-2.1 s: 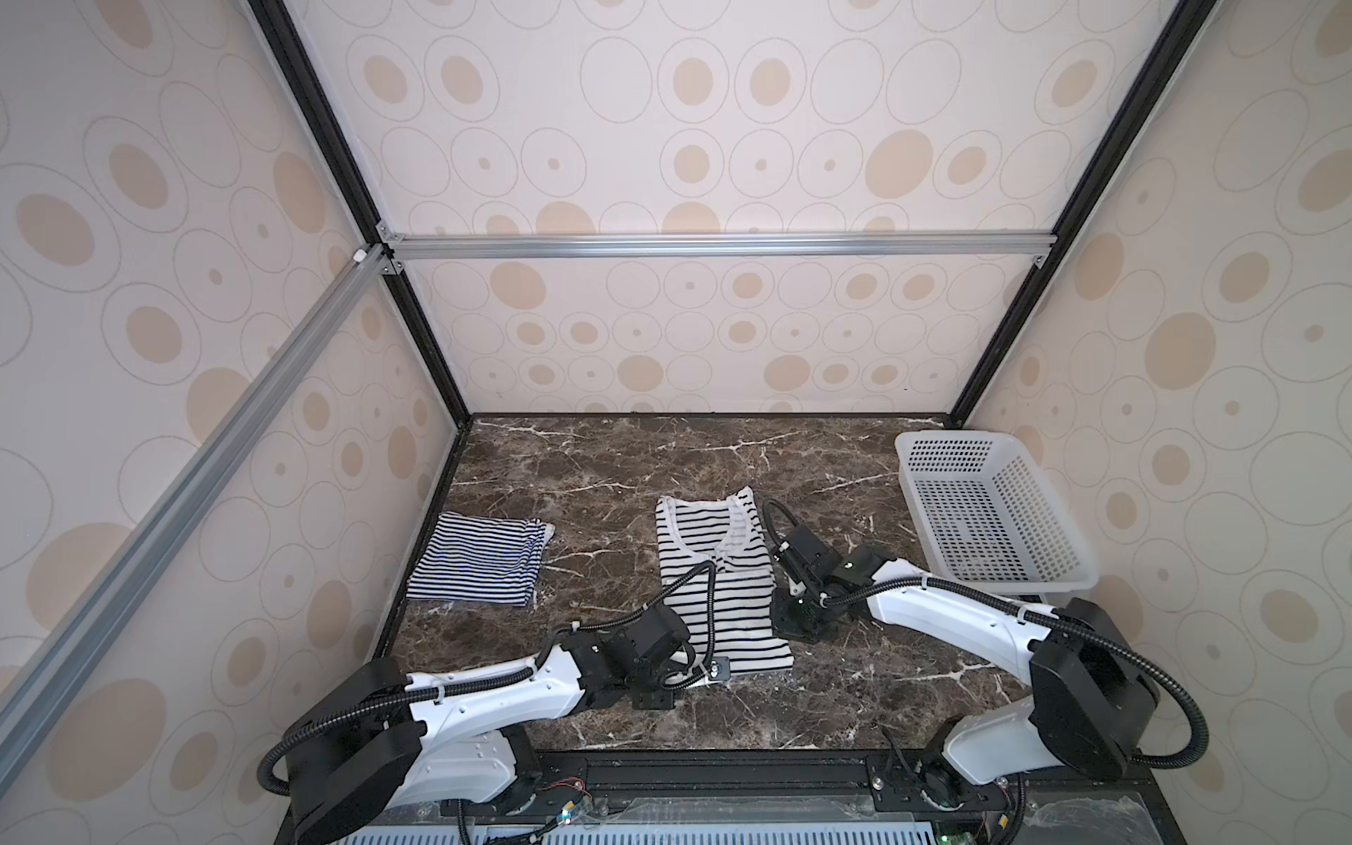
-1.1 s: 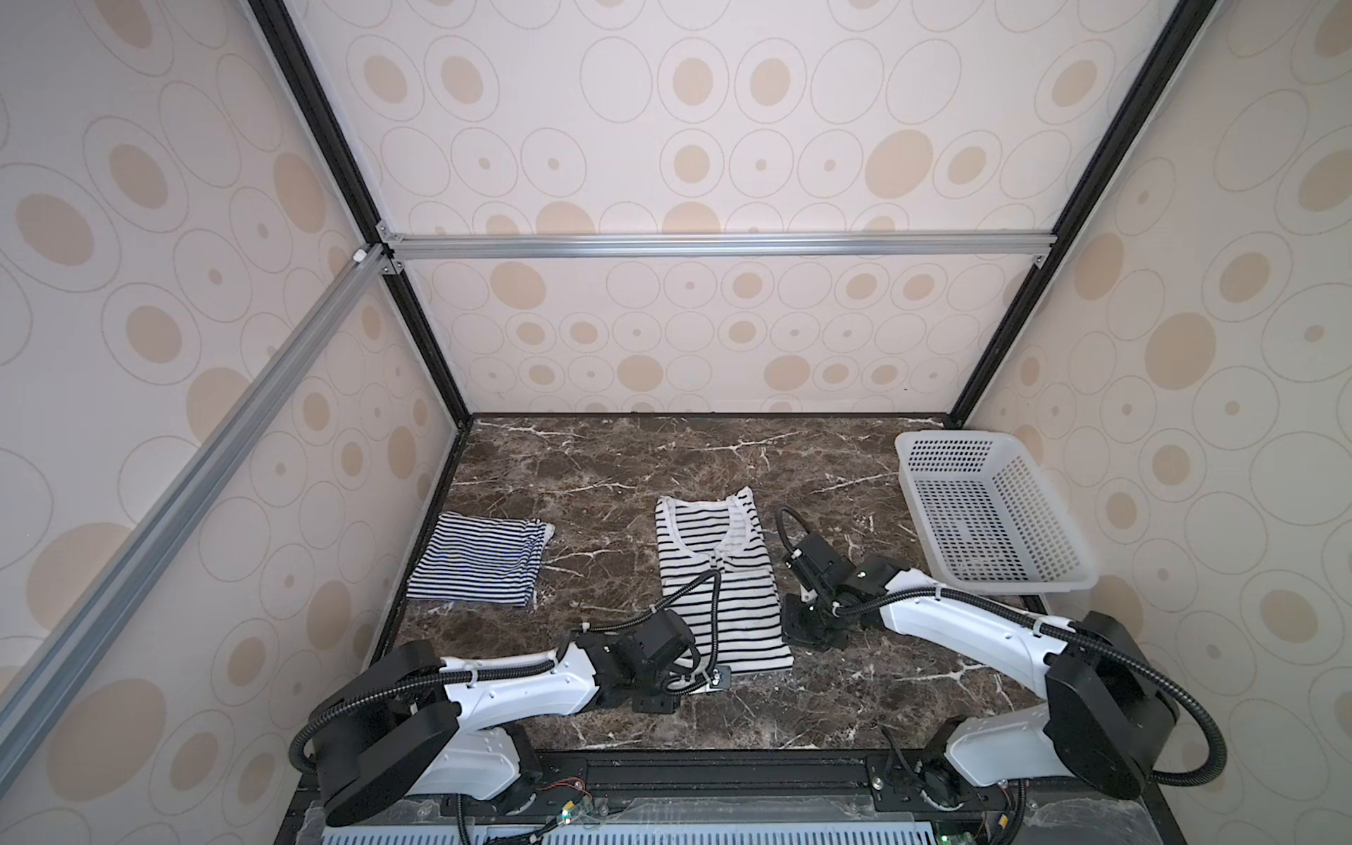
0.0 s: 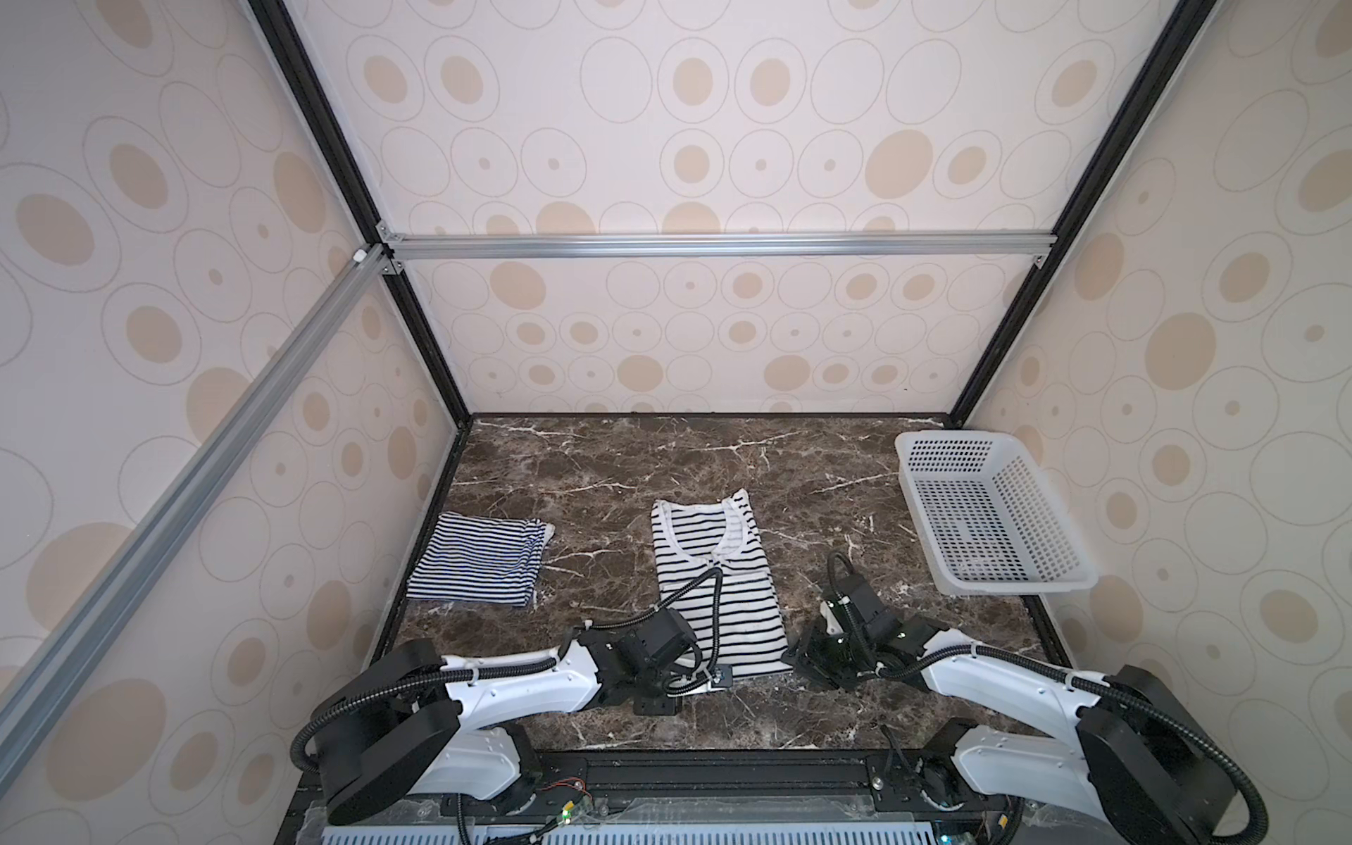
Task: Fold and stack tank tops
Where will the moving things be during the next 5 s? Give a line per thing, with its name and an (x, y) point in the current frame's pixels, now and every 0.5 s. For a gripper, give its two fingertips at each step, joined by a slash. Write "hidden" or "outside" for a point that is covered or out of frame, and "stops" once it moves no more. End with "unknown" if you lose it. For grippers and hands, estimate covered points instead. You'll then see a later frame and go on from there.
white tank top with black stripes: (718, 589) (718, 589) (719, 589) (721, 588) (723, 588) (717, 577) (711, 562) (707, 554) stops
robot's left gripper: (683, 686)/(683, 686) (684, 686)/(684, 686) (683, 689)/(683, 689) (700, 676)/(700, 676) (693, 631)/(694, 631) (668, 577)/(668, 577) (654, 556)/(654, 556) (648, 540)/(648, 540) (624, 505)/(634, 514) (672, 539)/(677, 546) (655, 563)/(659, 569)
robot's right gripper: (786, 655)/(798, 665) (782, 659)/(790, 665) (786, 651)/(786, 651) (792, 606)/(792, 606) (783, 557)/(783, 557) (750, 511)/(750, 511) (724, 498)/(724, 498) (719, 491)/(721, 493) (726, 492)/(735, 497) (714, 502)/(720, 504) (718, 504)/(724, 507)

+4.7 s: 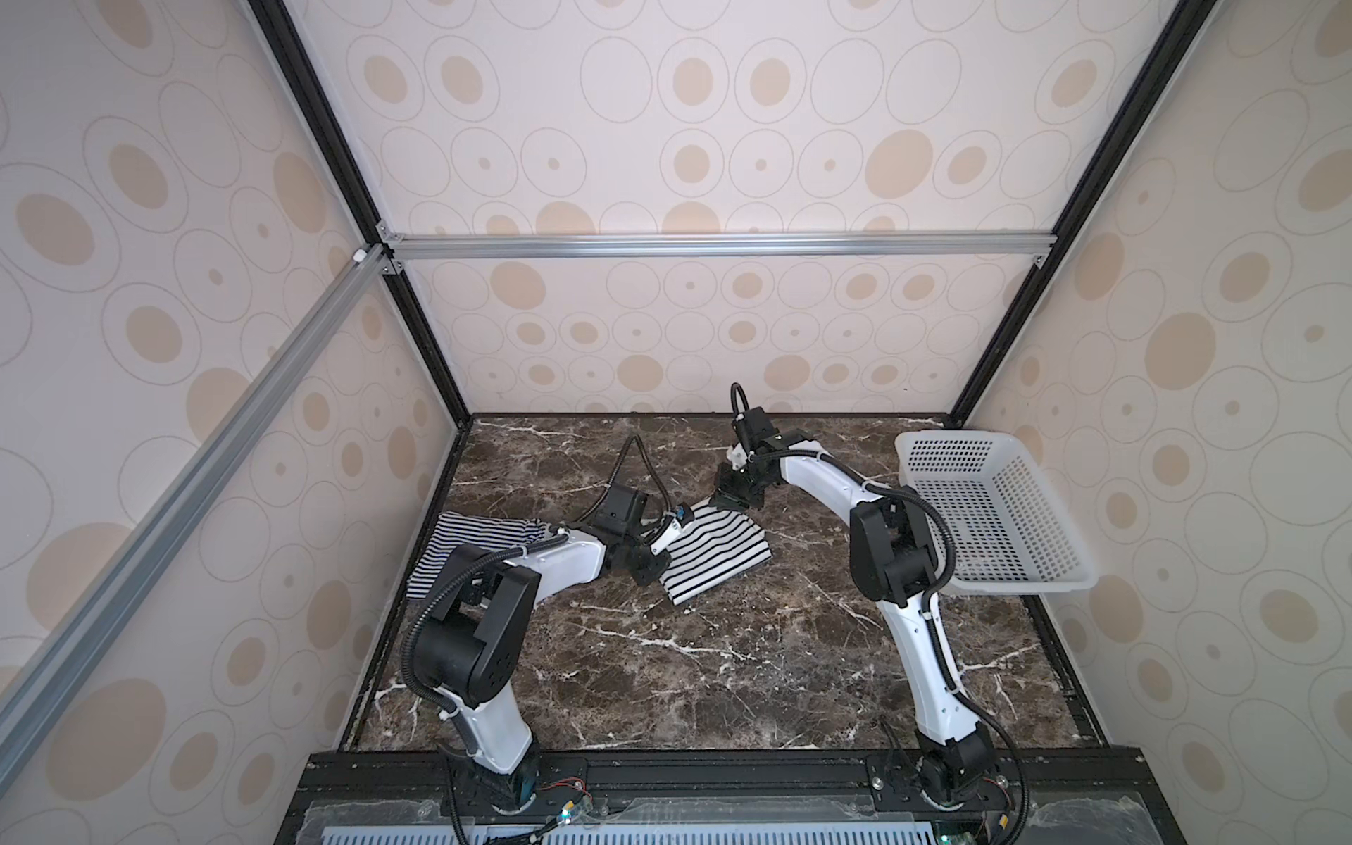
white tank top with black stripes: (703, 547) (703, 547) (703, 547) (703, 547) (685, 567) (663, 587) (655, 594) (655, 594) (650, 595) (642, 596) (636, 596)
robot's left gripper: (666, 555)/(672, 562) (647, 562)/(651, 567) (629, 553)/(639, 563) (619, 555)/(635, 570) (602, 557)/(623, 570) (580, 565)/(603, 574) (578, 586)/(600, 597) (582, 595)/(603, 605) (587, 592)/(607, 601) (588, 587)/(606, 593) (588, 583)/(601, 586)
robot's right gripper: (713, 502)/(719, 505) (722, 508)/(728, 510) (732, 511)/(740, 513) (739, 532)/(746, 533) (730, 554)/(738, 555) (695, 587)/(703, 589) (702, 573)/(710, 575) (703, 583)/(711, 585) (701, 590)/(707, 591) (696, 592)/(701, 594) (687, 598)/(692, 600)

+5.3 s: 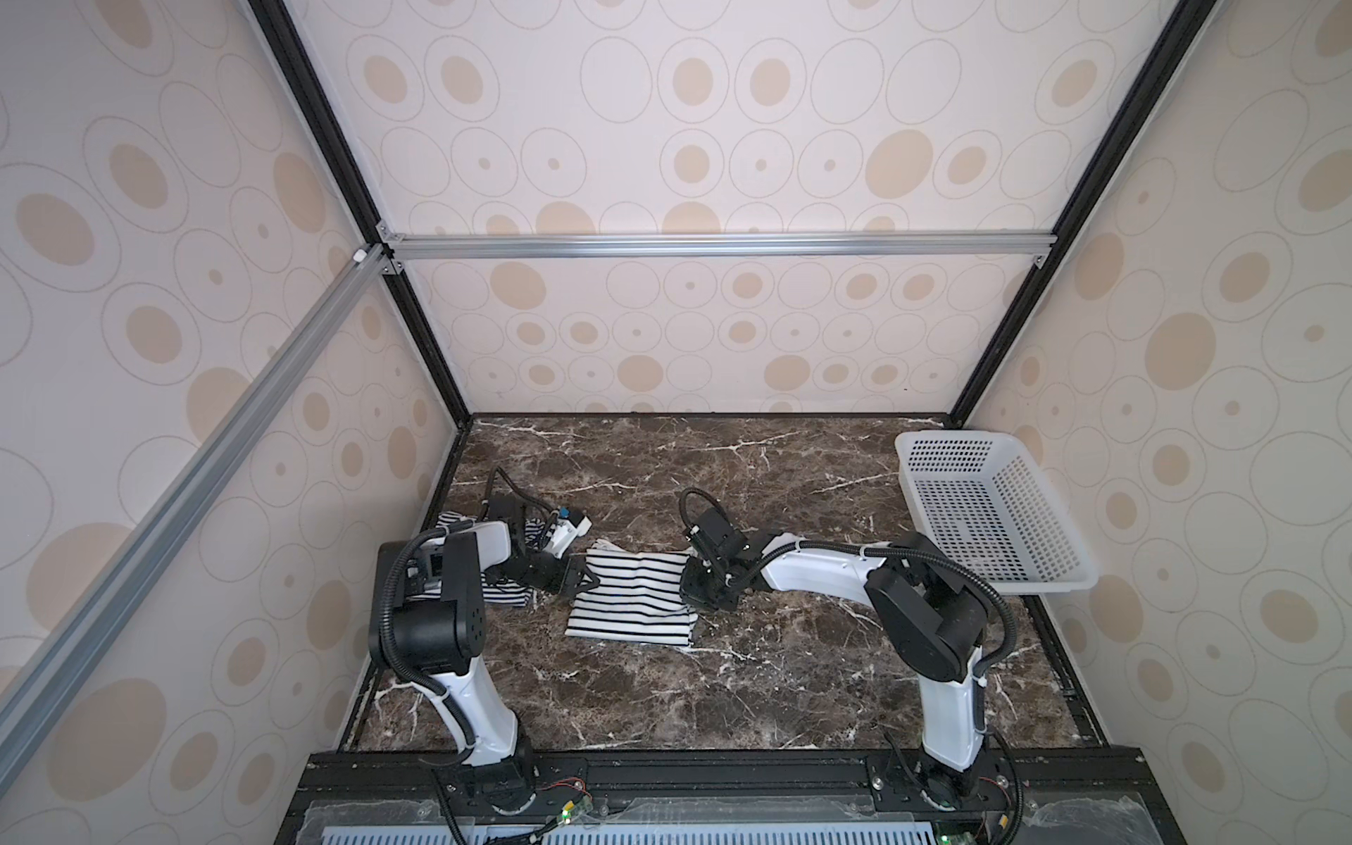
white tank top with black stripes: (634, 596) (630, 596) (628, 597) (600, 589) (558, 566) (523, 551) (501, 541) (485, 536) (476, 541) (470, 550) (467, 553)
robot's left gripper: (590, 582)/(598, 584) (593, 581)/(599, 582) (593, 582)/(593, 582) (568, 569)/(569, 569) (530, 540)/(530, 540) (506, 521)/(506, 521) (496, 517)/(496, 517) (474, 503)/(474, 503) (460, 514)/(461, 515) (455, 526)/(456, 526) (442, 528)/(446, 529)
robot's right gripper: (687, 598)/(692, 600) (684, 602)/(688, 604) (686, 600)/(693, 603) (710, 590)/(720, 593) (705, 591)/(716, 594) stops

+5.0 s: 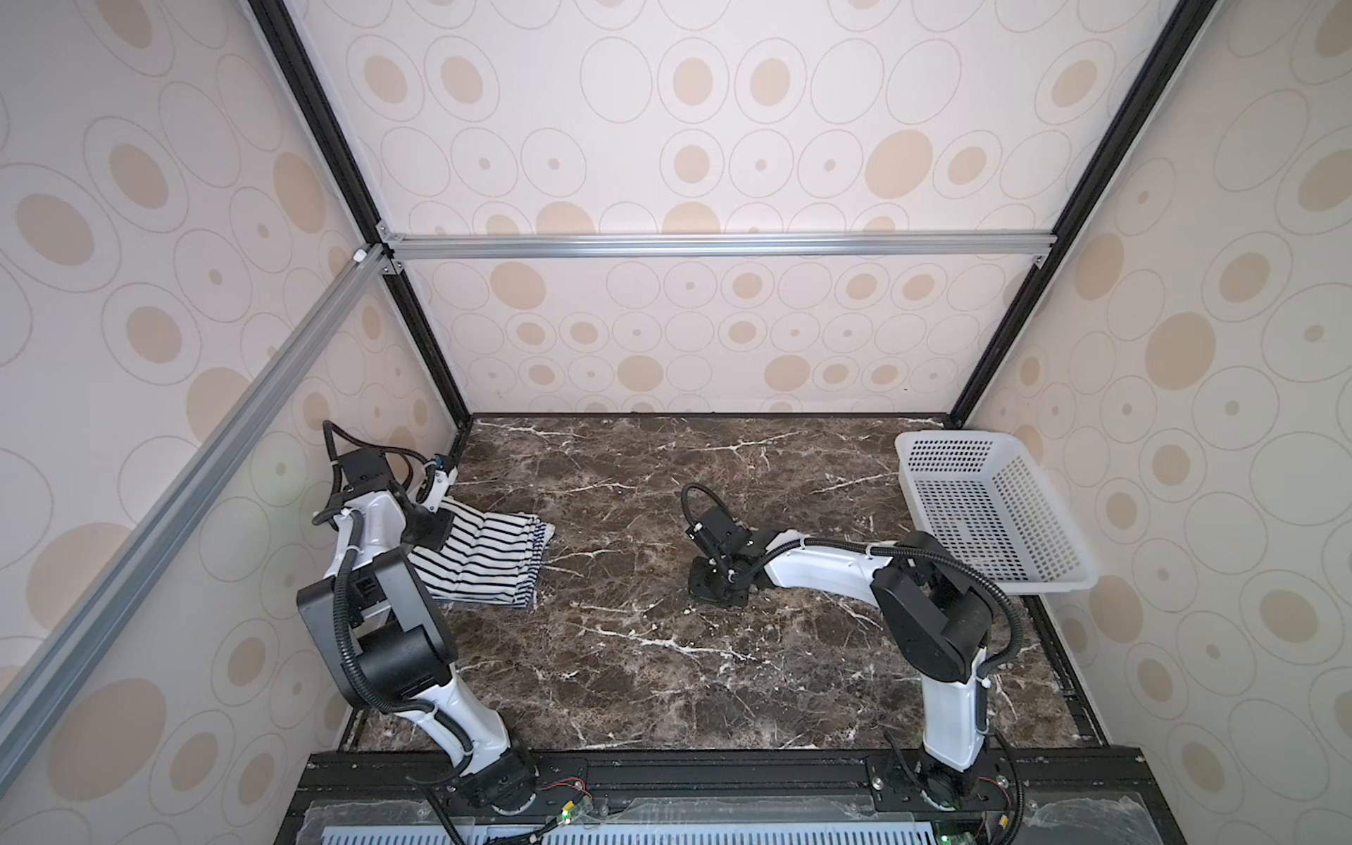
robot's left gripper: (442, 528)/(446, 529) (405, 531)/(427, 534) (437, 527)/(459, 529) (478, 514)/(527, 521) (498, 509)/(548, 513) (514, 499)/(564, 502) (532, 516)/(581, 521) stops
robot's right gripper: (698, 593)/(706, 595) (695, 590)/(703, 592) (692, 580)/(703, 582) (715, 545)/(764, 549) (790, 512)/(841, 519) (828, 517)/(880, 524) (844, 521)/(896, 522) (849, 518)/(899, 513) (848, 534)/(894, 529) (847, 524)/(895, 519) (847, 524)/(895, 518)

